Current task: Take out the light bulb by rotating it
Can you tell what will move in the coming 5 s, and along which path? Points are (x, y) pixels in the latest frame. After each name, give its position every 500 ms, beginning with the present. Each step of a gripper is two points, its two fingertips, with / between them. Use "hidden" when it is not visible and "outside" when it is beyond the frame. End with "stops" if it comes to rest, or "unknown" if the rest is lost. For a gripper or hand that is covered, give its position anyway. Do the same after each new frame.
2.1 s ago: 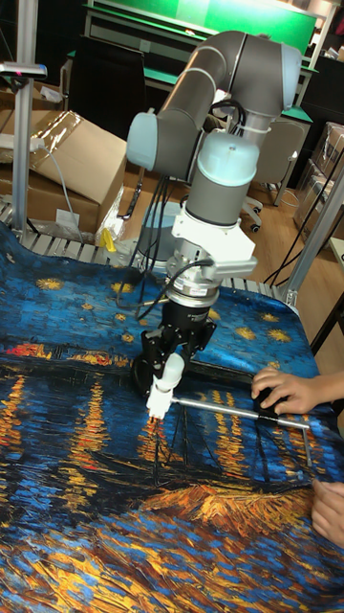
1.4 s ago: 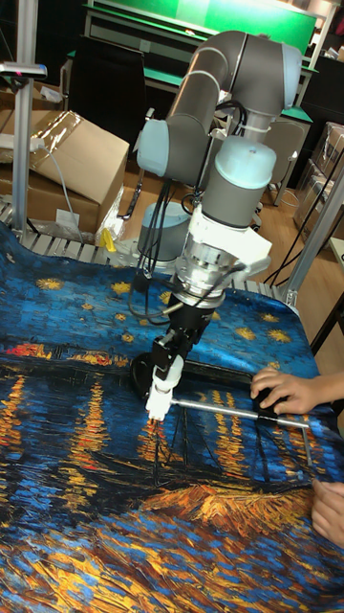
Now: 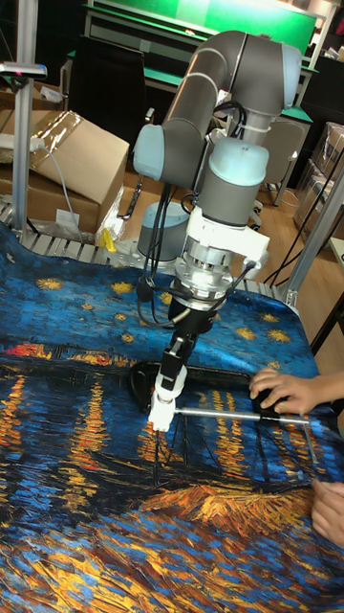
white light bulb: (170, 383) (169, 385) (168, 387) (169, 391) (170, 394) (169, 388) (167, 381) (166, 374) stops
white bulb socket: (162, 412) (162, 416) (162, 419) (162, 420) (162, 421) (161, 416) (160, 409) (159, 401) stops
black two-finger gripper: (167, 389)/(175, 372) (167, 392)/(174, 374) (167, 394)/(174, 375) (165, 397)/(175, 373) (163, 400)/(177, 371) (157, 391)/(179, 367) (151, 378)/(182, 363) (145, 365)/(184, 359) (146, 366)/(184, 362) (147, 367)/(183, 366) (149, 368)/(183, 370)

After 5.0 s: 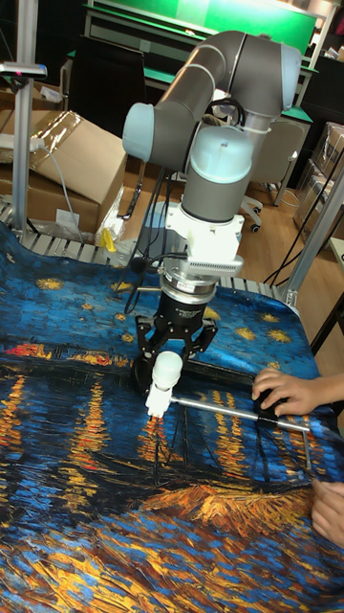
white light bulb: (166, 371) (166, 371) (166, 371) (168, 374) (170, 376) (170, 377) (169, 375) (167, 374) stops
white bulb socket: (159, 399) (159, 399) (159, 399) (160, 402) (160, 405) (160, 406) (160, 404) (159, 402) (159, 402) (159, 403) (159, 406)
black two-finger gripper: (149, 368)/(183, 370) (149, 369)/(183, 370) (149, 370)/(183, 371) (153, 372)/(186, 370) (155, 376)/(185, 369) (157, 379)/(183, 368) (158, 378)/(179, 366) (158, 376)/(175, 364) (157, 375)/(174, 362) (154, 377)/(172, 361) (149, 381)/(170, 360)

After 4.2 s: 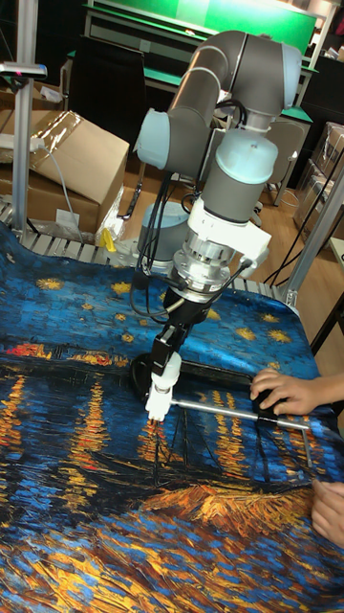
white light bulb: (166, 372) (165, 374) (165, 376) (165, 377) (167, 378) (168, 379) stops
white bulb socket: (159, 401) (159, 404) (159, 407) (160, 409) (160, 409) (160, 409) (160, 409) (160, 409) (160, 407) stops
black two-finger gripper: (157, 374)/(174, 362) (152, 378)/(171, 361) (147, 382)/(169, 359) (143, 385)/(169, 358) (146, 379)/(178, 359) (149, 373)/(188, 360) (146, 370)/(184, 362) (145, 367)/(181, 363) (145, 364)/(182, 361) (146, 361)/(183, 360) (145, 361)/(185, 360)

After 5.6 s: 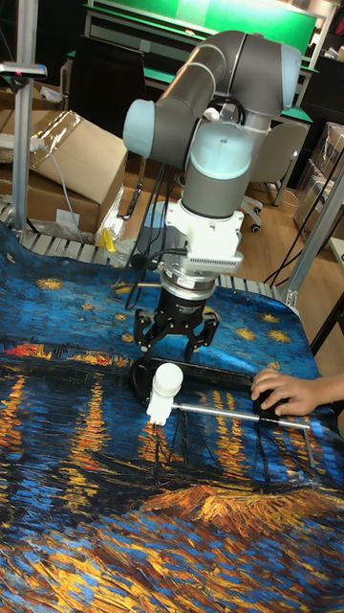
white light bulb: (167, 381) (167, 381) (167, 381) (167, 381) (167, 381) (168, 381) (164, 373) (160, 365) (150, 362) (132, 367) (132, 397)
black two-finger gripper: (145, 361)/(188, 361) (146, 364)/(189, 364) (146, 366)/(191, 367) (148, 370)/(192, 371) (149, 376)/(190, 377) (150, 382)/(189, 383) (148, 374)/(183, 374) (145, 365)/(177, 366) (136, 362)/(167, 362) (119, 367)/(150, 366) (113, 370)/(149, 367)

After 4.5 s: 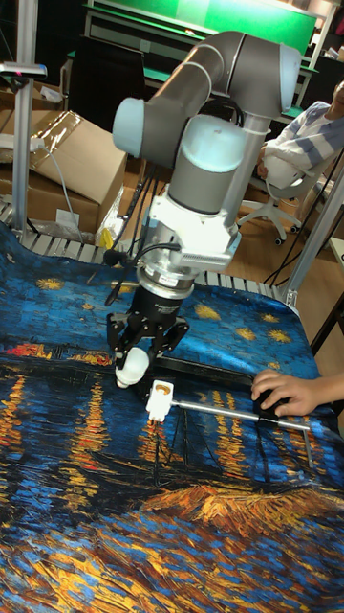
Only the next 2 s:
white light bulb: (132, 367) (132, 397) (132, 427) stops
black two-finger gripper: (119, 367)/(150, 366) (113, 370)/(149, 367) (108, 372)/(147, 367) (111, 370)/(149, 369) (114, 368)/(152, 371)

